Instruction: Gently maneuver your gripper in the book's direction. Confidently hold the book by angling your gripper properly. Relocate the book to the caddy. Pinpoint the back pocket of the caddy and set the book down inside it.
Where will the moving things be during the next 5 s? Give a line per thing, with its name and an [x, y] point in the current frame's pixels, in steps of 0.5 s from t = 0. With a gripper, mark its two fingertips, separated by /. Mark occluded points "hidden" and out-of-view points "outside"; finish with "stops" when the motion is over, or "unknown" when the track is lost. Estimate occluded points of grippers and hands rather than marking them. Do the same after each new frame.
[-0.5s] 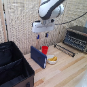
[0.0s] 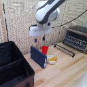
dark blue book: [38, 57] [38, 57] [38, 57] [38, 57] [38, 57] [36, 53] [35, 44] [36, 36] [35, 32] [32, 29] [26, 29]
gripper: [44, 40]/[37, 42] [40, 47]/[34, 49] [39, 52]/[33, 54] [39, 54]/[33, 56] [37, 54]/[35, 55] [35, 49]/[34, 50] [35, 40]/[33, 40] [37, 31]/[35, 31] [37, 28]/[35, 28] [35, 24]/[33, 23] [29, 24]/[27, 24]

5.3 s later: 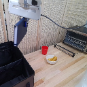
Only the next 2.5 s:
dark blue book: [21, 31] [17, 31] [12, 32] [8, 34] [5, 39] [3, 42]
gripper: [24, 26]/[22, 25] [21, 26]/[19, 25] [18, 26]/[15, 25] [12, 29]/[10, 28] [7, 34]/[5, 33] [5, 40]/[4, 38]

